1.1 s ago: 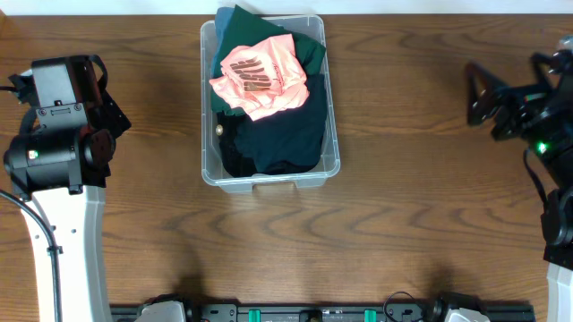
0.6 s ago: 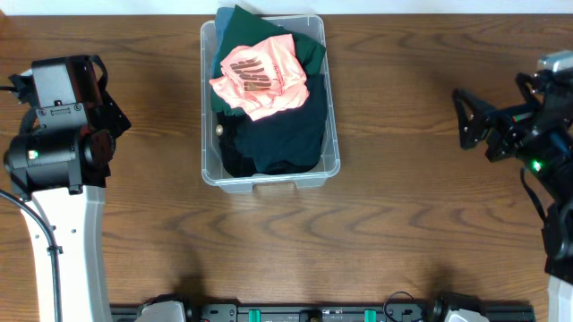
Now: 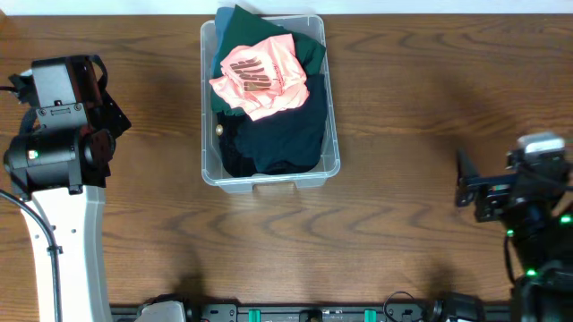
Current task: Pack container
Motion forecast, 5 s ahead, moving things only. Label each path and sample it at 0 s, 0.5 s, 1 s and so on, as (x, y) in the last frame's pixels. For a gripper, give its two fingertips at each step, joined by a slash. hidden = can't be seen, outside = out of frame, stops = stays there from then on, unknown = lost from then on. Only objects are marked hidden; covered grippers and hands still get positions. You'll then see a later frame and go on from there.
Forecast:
robot's left gripper: (44, 142)/(96, 113) (44, 142)/(97, 113) (44, 142)/(97, 113) (44, 142)/(97, 113) (44, 142)/(97, 113) (46, 144)/(100, 115) (71, 185)/(125, 156) (120, 194)/(169, 179) (136, 206)/(182, 194) (144, 212)/(189, 201) (144, 212)/(189, 201)
robot's right gripper: (456, 153)/(519, 146) (423, 190)/(473, 184) (417, 194)/(466, 188) stops

